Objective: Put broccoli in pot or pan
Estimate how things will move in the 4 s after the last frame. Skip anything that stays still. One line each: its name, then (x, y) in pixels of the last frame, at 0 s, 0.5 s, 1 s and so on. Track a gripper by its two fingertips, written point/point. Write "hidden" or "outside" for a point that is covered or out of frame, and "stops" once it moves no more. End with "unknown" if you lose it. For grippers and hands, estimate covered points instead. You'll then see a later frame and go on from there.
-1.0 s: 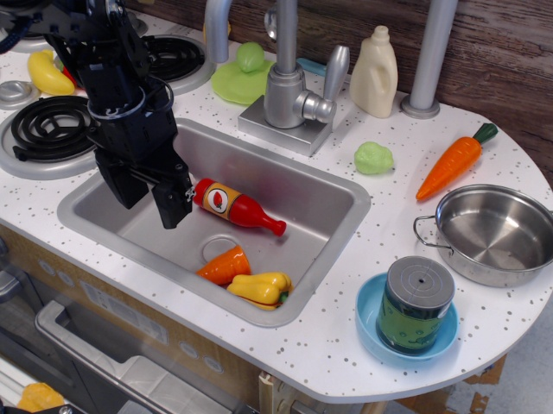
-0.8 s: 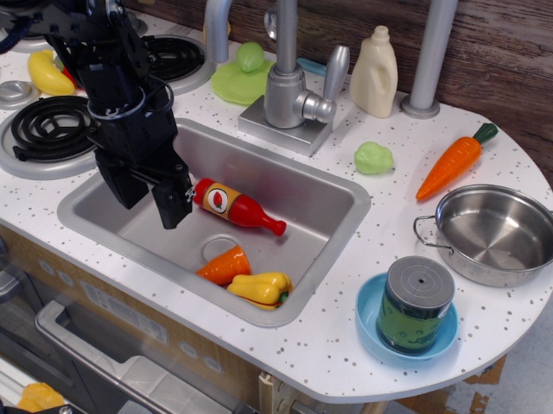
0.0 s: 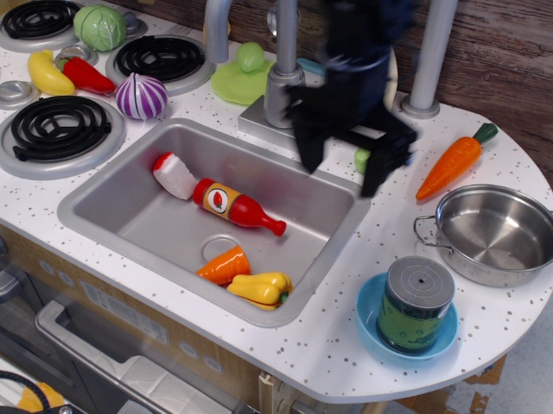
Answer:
light green toy broccoli: (373, 158) (373, 158) (373, 158) (368, 156) (359, 154) (404, 151) (475, 145) (497, 190) (522, 250)
black robot gripper: (310, 171)/(367, 196) (348, 136)/(400, 157) (346, 123)/(393, 142) (341, 139)/(384, 156) (339, 164)/(374, 177) (380, 164)/(422, 177) (444, 160)/(499, 174) (458, 191)/(515, 209) (452, 191)/(518, 212)

